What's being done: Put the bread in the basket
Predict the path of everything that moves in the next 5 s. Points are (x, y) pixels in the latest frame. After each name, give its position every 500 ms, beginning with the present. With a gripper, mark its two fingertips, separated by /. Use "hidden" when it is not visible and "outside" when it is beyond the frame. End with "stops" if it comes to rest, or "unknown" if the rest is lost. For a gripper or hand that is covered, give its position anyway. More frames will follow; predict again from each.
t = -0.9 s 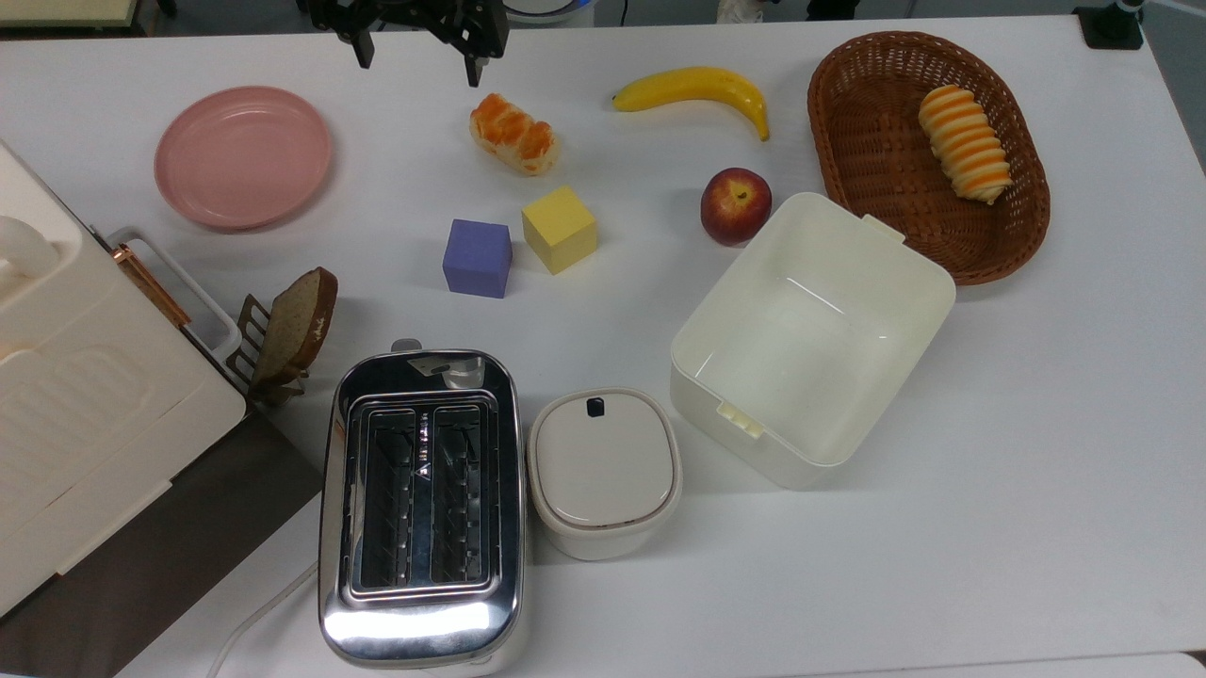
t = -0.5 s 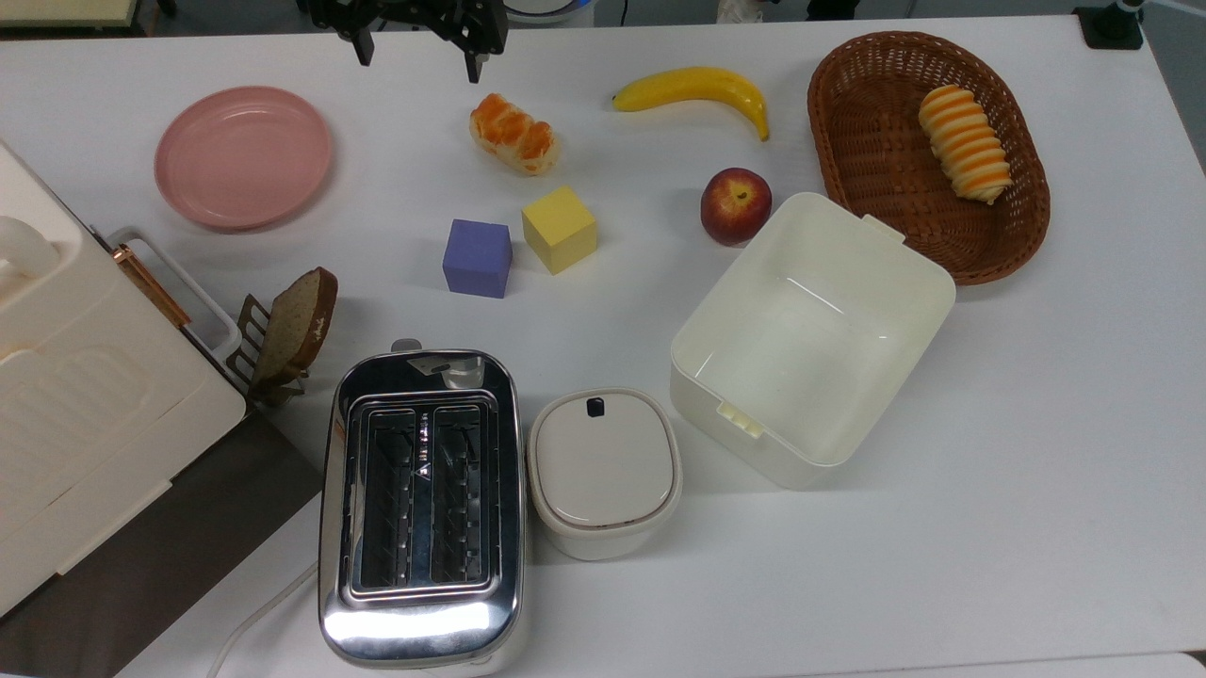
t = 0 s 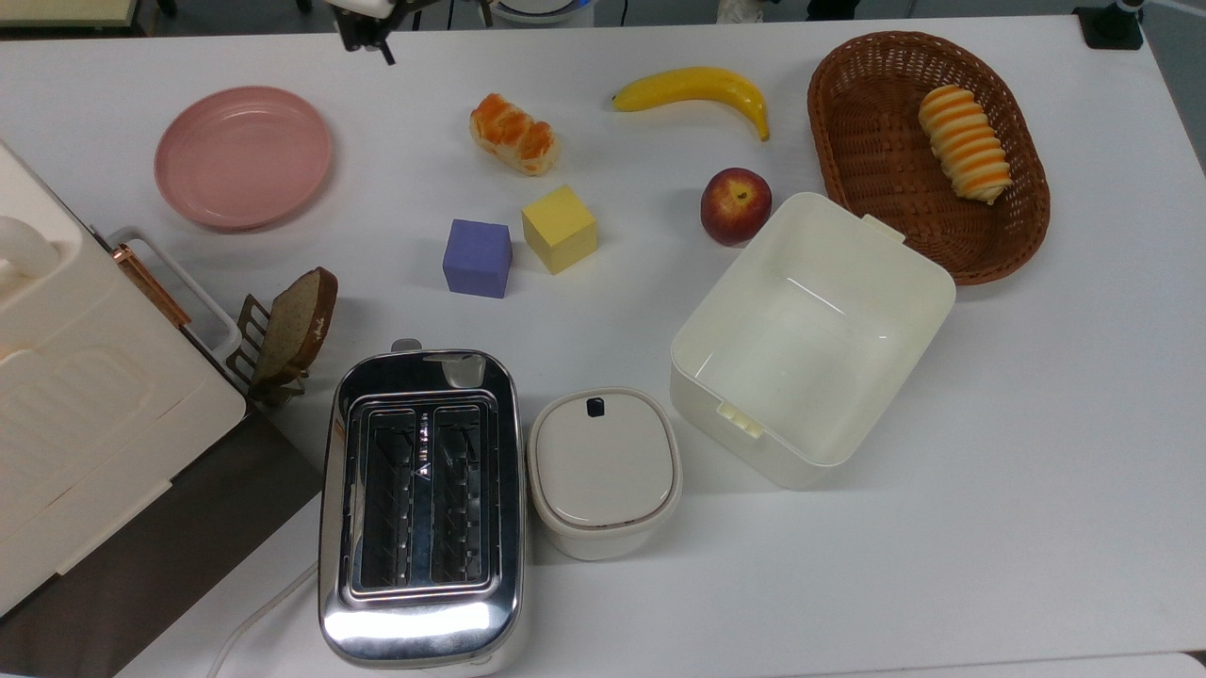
small glazed bread roll: (514, 134) (514, 134) (514, 134) (514, 134) (514, 135) (549, 117) (706, 105) (830, 116) (888, 151) stops
gripper: (393, 54)/(481, 19) (452, 82)/(518, 39) (463, 124)/(520, 82) (480, 155)/(535, 115) (496, 156)/(543, 125) (524, 134)/(543, 125) (707, 111)/(721, 109) (828, 131)/(850, 131) (862, 122)/(916, 125) (828, 107)/(904, 120) (666, 74)/(757, 89)

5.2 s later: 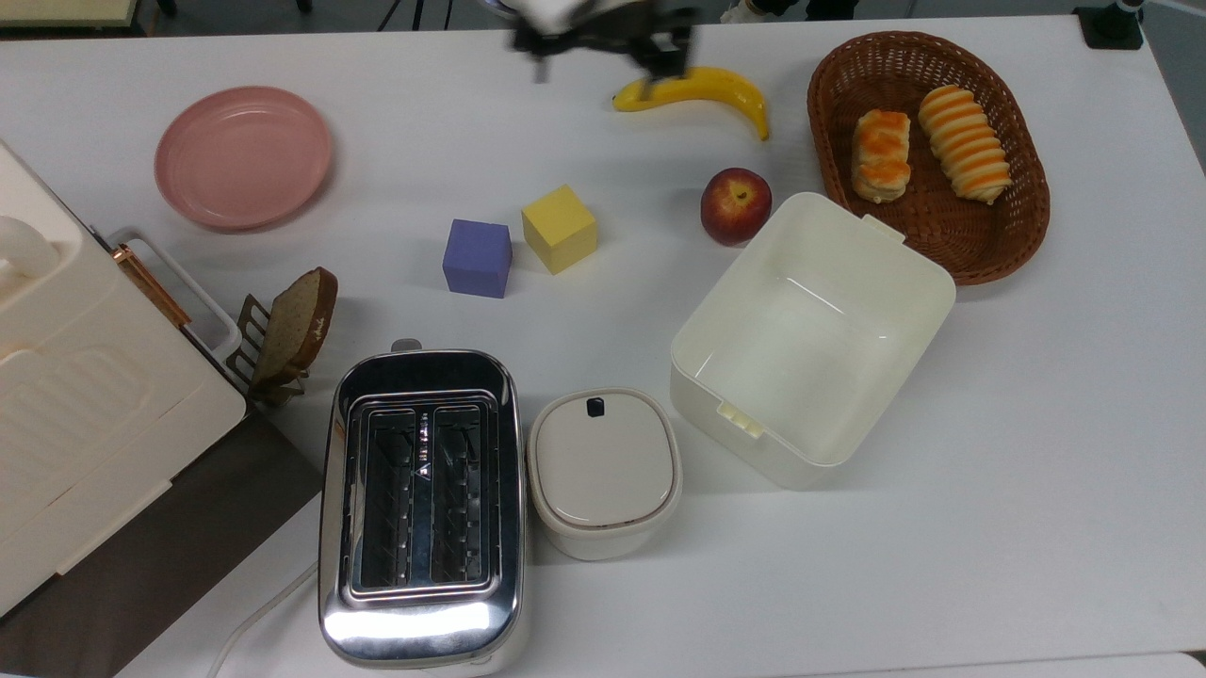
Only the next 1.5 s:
gripper: (546, 74)/(640, 90) (373, 68)/(471, 82) (350, 83)/(448, 94) unknown

